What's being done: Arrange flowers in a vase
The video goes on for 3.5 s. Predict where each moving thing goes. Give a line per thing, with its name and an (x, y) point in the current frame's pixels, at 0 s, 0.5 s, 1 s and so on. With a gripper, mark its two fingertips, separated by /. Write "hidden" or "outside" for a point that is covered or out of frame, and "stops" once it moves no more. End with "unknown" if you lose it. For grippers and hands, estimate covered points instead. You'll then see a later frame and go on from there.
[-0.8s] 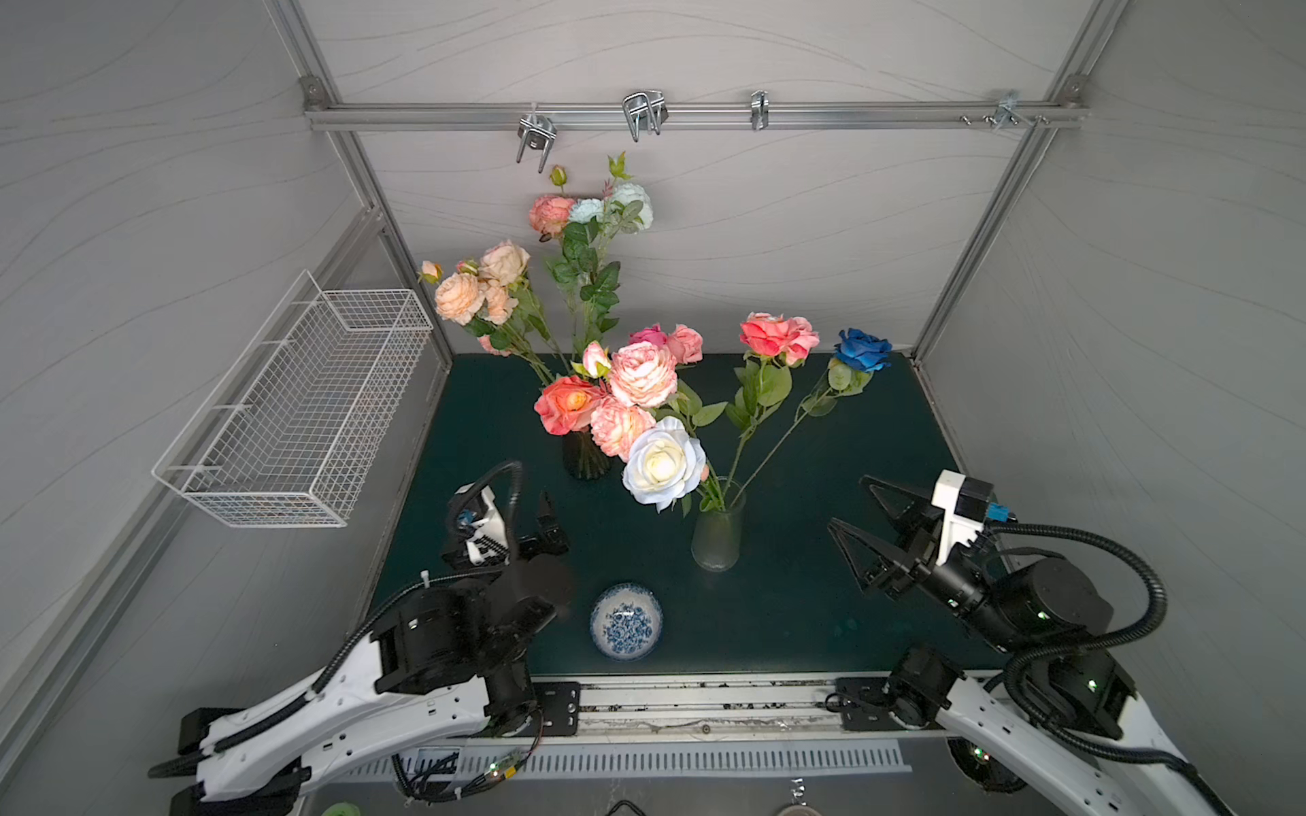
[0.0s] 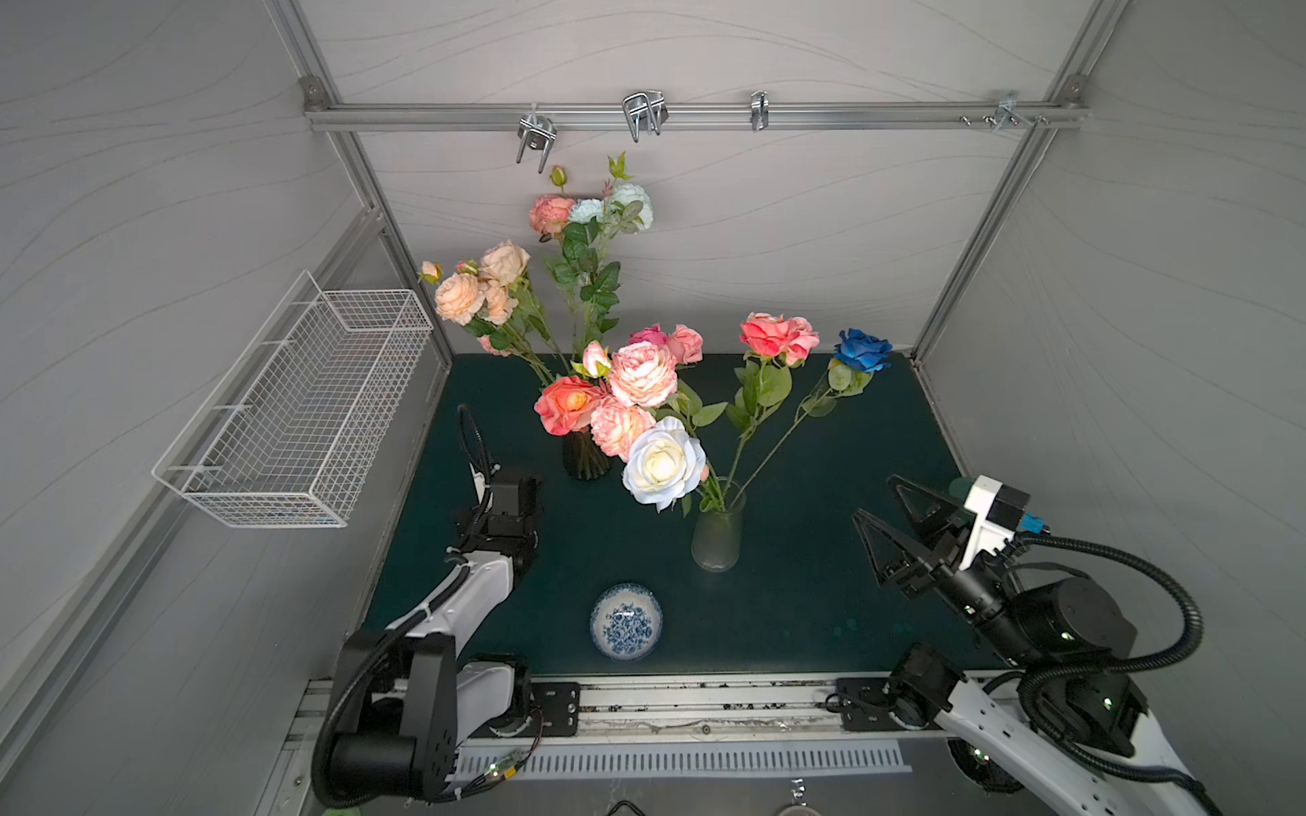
left gripper: (502, 473)/(535, 477) (526, 463)/(549, 475) (545, 467)/(559, 488) stops
right gripper: (855, 512)/(892, 477) (839, 465)/(898, 455) (883, 462)/(899, 431) (849, 480)/(856, 461) (818, 485)/(820, 465) stops

